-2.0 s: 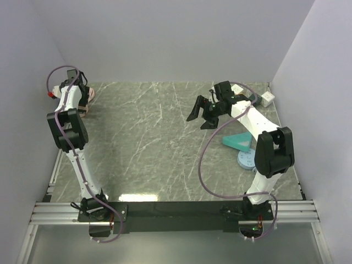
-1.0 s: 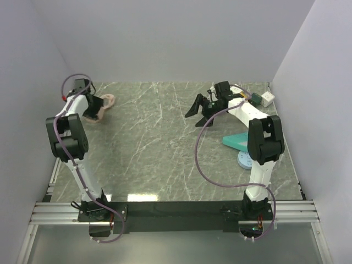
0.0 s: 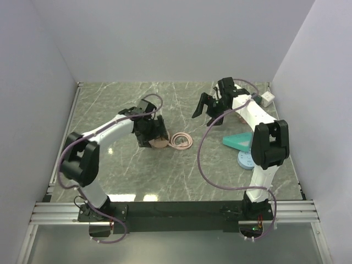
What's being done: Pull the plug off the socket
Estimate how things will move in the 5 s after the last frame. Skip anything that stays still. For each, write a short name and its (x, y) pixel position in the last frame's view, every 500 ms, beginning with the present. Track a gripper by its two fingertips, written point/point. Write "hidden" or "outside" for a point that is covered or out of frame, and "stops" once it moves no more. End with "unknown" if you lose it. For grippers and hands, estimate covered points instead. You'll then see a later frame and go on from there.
round pink socket with cord: (159, 140) (159, 139) (159, 139) (159, 139) (159, 140) (155, 139) (153, 139) (157, 138) (154, 138) stops
black cube plug: hidden (158, 125) (158, 125) (159, 126) (167, 126) (166, 124) (165, 123) (170, 123) (185, 109) (213, 98) (226, 95)
blue cube plug: hidden (216, 105) (216, 105) (216, 105) (216, 105) (216, 105) (216, 105) (216, 105) (216, 105) (213, 105) (209, 105)
robot's left gripper: (152, 146)/(168, 139) (136, 130)/(149, 119) (124, 140)/(134, 127) (126, 145)/(136, 133) (128, 146)/(139, 135) (141, 140)/(151, 131) (146, 134)/(149, 132) (151, 129)/(154, 127) (147, 135)/(150, 132) stops
robot's right gripper: (192, 118)/(206, 125) (160, 111)/(176, 111) (152, 126)/(168, 124) (152, 133)/(164, 130) (154, 132)/(165, 133) (150, 126)/(160, 130) (151, 125)/(161, 129) (160, 121)/(169, 126) (165, 114)/(175, 119) (217, 91)/(225, 100) (224, 92)/(231, 101)

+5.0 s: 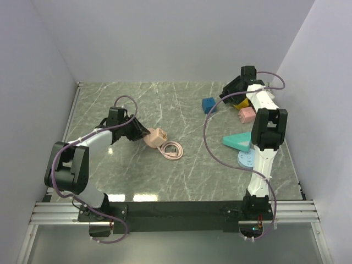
round pink socket with cord: (152, 139) (153, 138) (154, 137) (155, 137) (155, 137) (158, 134) (160, 130) (158, 133) (157, 134) (164, 136) (171, 139)
peach cube plug: (159, 137) (159, 137) (161, 135) (162, 136) (161, 138) (165, 133) (174, 126) (184, 121) (222, 107) (226, 104) (228, 110)
black cube plug: (227, 96) (215, 92) hidden (212, 91) (212, 91) (212, 91) (212, 91) hidden (212, 91) stops
robot's left gripper: (146, 135)/(149, 132) (146, 135)/(149, 132) (149, 134)/(152, 131) (149, 134)/(152, 131) (148, 134)/(151, 131) (149, 135)/(152, 132) (155, 128)/(158, 125) (150, 133)/(153, 130) (150, 133)/(153, 130) (156, 135)/(159, 132) (165, 137)/(168, 134)
robot's right gripper: (224, 92)/(230, 102) (222, 86)/(232, 98) (166, 122)/(180, 126) (158, 134)/(173, 139) (153, 135)/(164, 140) (155, 137)/(165, 141) (164, 129)/(172, 133) (173, 122)/(183, 125) (223, 104)/(231, 111) (221, 97)/(230, 108) (213, 101)/(226, 109)

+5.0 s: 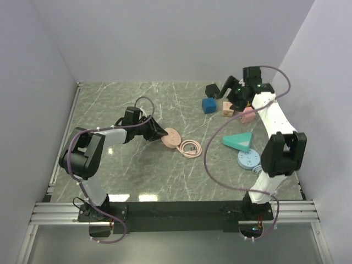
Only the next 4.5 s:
round pink socket with cord: (171, 138) (173, 144) (173, 144) (173, 143) (182, 135) (219, 130) (234, 133) (231, 133) (228, 133) (228, 133)
robot's left gripper: (164, 136)/(167, 134) (159, 145)/(170, 135) (140, 137)/(151, 126) (126, 141)/(136, 128) (126, 142)/(137, 130) (131, 142)/(141, 130) (133, 143)/(143, 131) (134, 137)/(145, 127) (132, 120)/(143, 112) (128, 112)/(141, 106)
robot's right gripper: (216, 99)/(229, 108) (186, 145)/(202, 146) (179, 147)/(192, 144) (182, 155)/(186, 153) (188, 153)/(189, 153) (223, 144)/(225, 145) (236, 144)/(244, 148) (237, 122)/(254, 133) (240, 121)/(257, 129) (254, 126)/(272, 135)

